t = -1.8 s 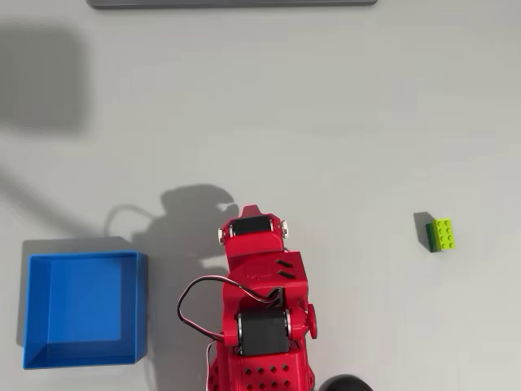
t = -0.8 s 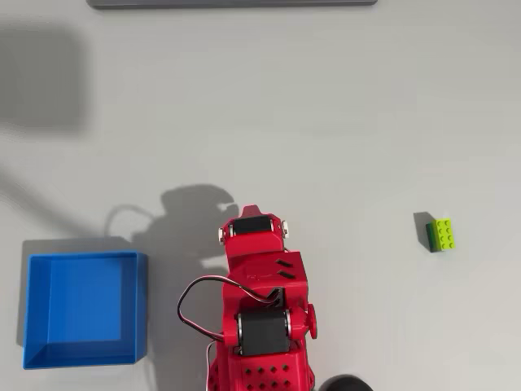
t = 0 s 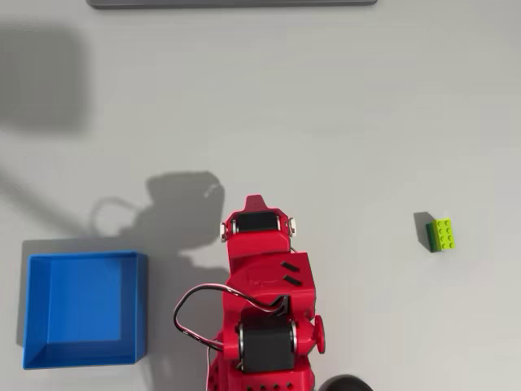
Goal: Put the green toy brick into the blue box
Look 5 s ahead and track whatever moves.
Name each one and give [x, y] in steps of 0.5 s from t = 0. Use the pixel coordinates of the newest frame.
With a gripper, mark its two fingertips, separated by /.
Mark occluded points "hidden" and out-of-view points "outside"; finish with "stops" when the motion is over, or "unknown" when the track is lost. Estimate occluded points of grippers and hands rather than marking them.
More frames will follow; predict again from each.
green toy brick: [440, 235] hidden hidden hidden hidden hidden hidden hidden [412, 223] hidden hidden
red robot gripper: [254, 196]/[255, 206] [320, 202]/[313, 215] [386, 208]/[371, 225] [453, 213]/[430, 234] [452, 219]/[429, 238] [451, 225]/[427, 243] [446, 228]/[423, 244] [434, 227]/[416, 240] [421, 218]/[406, 231] [370, 163]/[361, 178] [239, 142]/[241, 159]

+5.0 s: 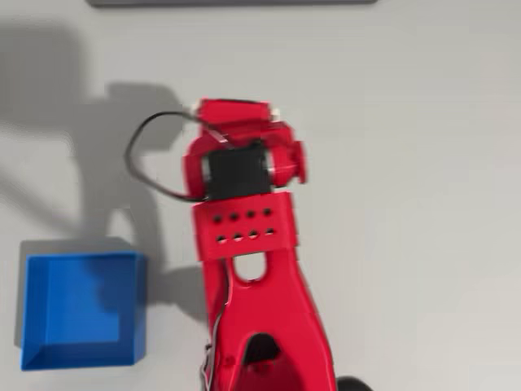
red robot gripper: [239, 142]/[241, 159] [154, 201]/[163, 214] [84, 254]/[99, 263] [74, 280]/[90, 287] [71, 285]/[94, 294] [72, 281]/[103, 293] [105, 237]/[130, 254] [168, 170]/[180, 193] [210, 175]/[217, 198] [252, 181]/[254, 202] [259, 190]/[261, 211]

